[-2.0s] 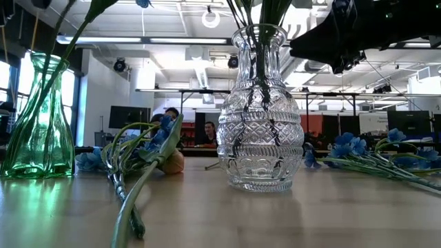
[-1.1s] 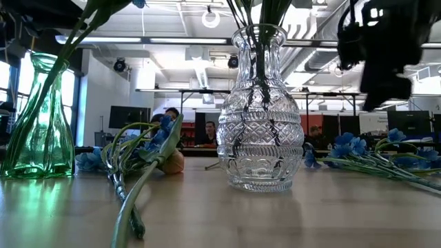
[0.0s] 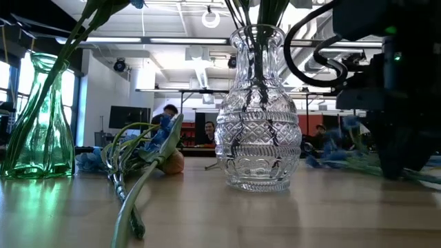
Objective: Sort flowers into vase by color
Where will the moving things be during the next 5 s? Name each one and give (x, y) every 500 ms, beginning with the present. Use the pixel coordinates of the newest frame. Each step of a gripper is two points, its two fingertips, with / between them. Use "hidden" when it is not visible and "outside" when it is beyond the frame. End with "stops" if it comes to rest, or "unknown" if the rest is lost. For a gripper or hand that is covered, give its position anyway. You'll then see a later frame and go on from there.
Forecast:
clear cut-glass vase: (258, 110) (258, 110) (258, 110) (258, 110) (258, 110) (258, 110) (260, 110) (270, 111) (278, 113) stops
blue flower bunch: (378, 155) (371, 94) (365, 45) hidden hidden hidden hidden (276, 8) (276, 11) (274, 14) (274, 16)
robot's right gripper: (396, 183)/(415, 179) (417, 177)/(418, 176) (393, 27)/(393, 28) outside outside outside outside outside outside/(262, 2) outside/(283, 8) (329, 59)/(309, 88)

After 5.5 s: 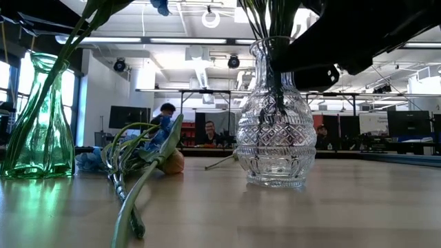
clear cut-glass vase: (276, 114) (276, 117) (285, 122) (304, 131) (307, 133) (307, 134) (305, 135) (302, 135) stops
blue flower bunch: (273, 17) (274, 22) (283, 33) (304, 54) (306, 65) (304, 73) (302, 77) (298, 77) stops
robot's left gripper: (92, 31)/(92, 25) (92, 31)/(92, 26) (92, 32)/(91, 26) (92, 31)/(91, 26) (92, 31)/(92, 25) (92, 32)/(91, 26) (91, 34)/(90, 28) (91, 34)/(90, 28) (91, 34)/(90, 28) (109, 68)/(114, 67) (163, 100)/(166, 101)
robot's right gripper: (270, 70)/(265, 90) (265, 78)/(263, 85) (288, 91)/(288, 95) (305, 108)/(310, 110) (301, 117)/(306, 118) (300, 121)/(311, 122) (301, 125)/(313, 130) (304, 127)/(315, 131) (327, 131)/(339, 136) (310, 133)/(319, 141) (305, 137)/(314, 139)

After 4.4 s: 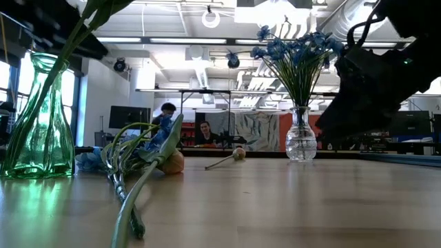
pale peach tulip: (229, 157) (229, 157) (229, 157) (235, 157) (241, 158) (248, 158) (219, 111) (191, 64) (162, 17) (68, 3) (53, 3)
robot's left gripper: (105, 56)/(110, 52) (155, 100)/(157, 100) (188, 129)/(191, 131) (224, 155)/(230, 155) (231, 150)/(239, 148) (238, 162)/(247, 164) (229, 165)/(229, 165) (180, 136)/(180, 136) (159, 28)/(159, 28) outside outside
robot's right gripper: (316, 128)/(325, 139) (306, 136)/(314, 139) (268, 149)/(281, 155) (245, 169)/(260, 169) (271, 176)/(285, 171) (276, 176)/(289, 171) (281, 177)/(293, 171) (282, 175)/(294, 168) (272, 170)/(282, 163) (270, 168)/(281, 162) (267, 166)/(279, 160)

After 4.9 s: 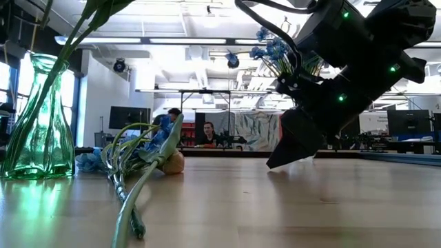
pale peach tulip: (50, 2) (63, 6) (69, 8) (74, 17) (70, 37) (64, 57) (63, 61) stops
robot's right gripper: (268, 166)/(280, 160) (266, 165)/(277, 159) (264, 164)/(275, 159) (263, 164)/(275, 159) (263, 164)/(274, 158) (263, 164)/(274, 159) (218, 118)/(228, 123) (187, 3)/(193, 8) outside outside outside

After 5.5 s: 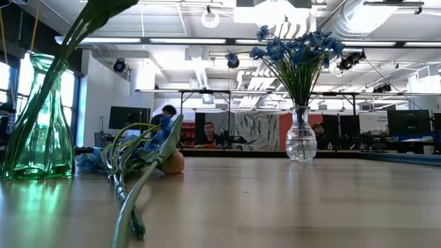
blue flower bunch: (126, 162) (126, 162) (126, 162) (126, 162) (130, 163) (136, 165) (188, 142) (275, 96) (314, 92) (314, 121) (317, 142)
pink tulip: (152, 174) (152, 174) (152, 174) (152, 174) (174, 180) (211, 190) (254, 176) (290, 165) (310, 161) (321, 158) (319, 158)
robot's right gripper: outside outside outside (210, 83)/(213, 87) (106, 130)/(128, 142) (114, 186)/(138, 184) (205, 164)/(206, 164) (345, 79)/(346, 79) (369, 91)/(369, 91) (362, 97)/(362, 97) (270, 152)/(270, 152)

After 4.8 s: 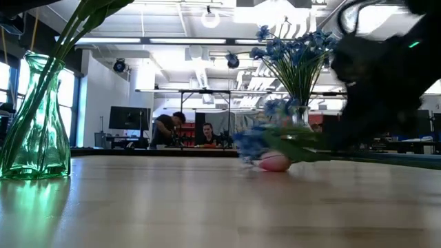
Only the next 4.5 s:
blue flower bunch: (314, 139) (322, 146) (331, 153) (329, 137) (310, 87) (291, 37) (279, 7) hidden hidden hidden
pink tulip: (327, 156) (307, 160) (288, 163) (276, 165) stops
robot's left gripper: outside outside outside outside (98, 8)/(98, 6) outside outside outside outside outside
robot's right gripper: (329, 149)/(329, 149) (249, 96)/(249, 96) (352, 175)/(352, 175) (337, 161)/(354, 164) (335, 174)/(337, 174) (266, 80)/(266, 80) outside outside outside outside

